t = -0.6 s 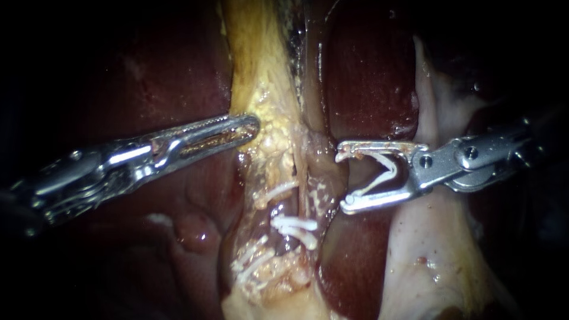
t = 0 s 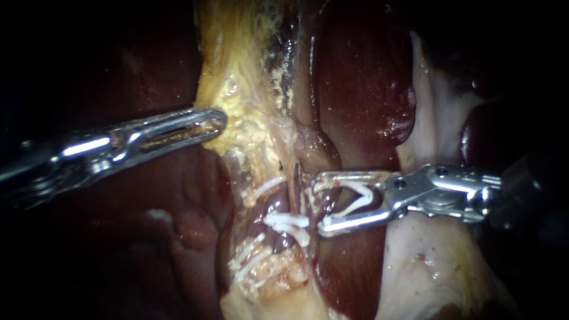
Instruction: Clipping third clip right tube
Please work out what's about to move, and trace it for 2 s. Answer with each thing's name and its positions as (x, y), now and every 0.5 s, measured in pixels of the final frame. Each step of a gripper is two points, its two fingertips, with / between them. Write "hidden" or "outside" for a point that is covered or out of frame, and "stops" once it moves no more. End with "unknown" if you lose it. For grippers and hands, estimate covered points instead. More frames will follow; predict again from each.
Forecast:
white surgical clip: (343, 198) (301, 195) (294, 211) (280, 199) (271, 188)
left gripper: (222, 115)/(225, 123) (208, 121)/(211, 128) (205, 119)/(208, 127) stops
right gripper: (313, 177)/(320, 229) (275, 180)/(276, 217) (266, 200)/(272, 234) (250, 191)/(256, 220) (240, 181)/(245, 206)

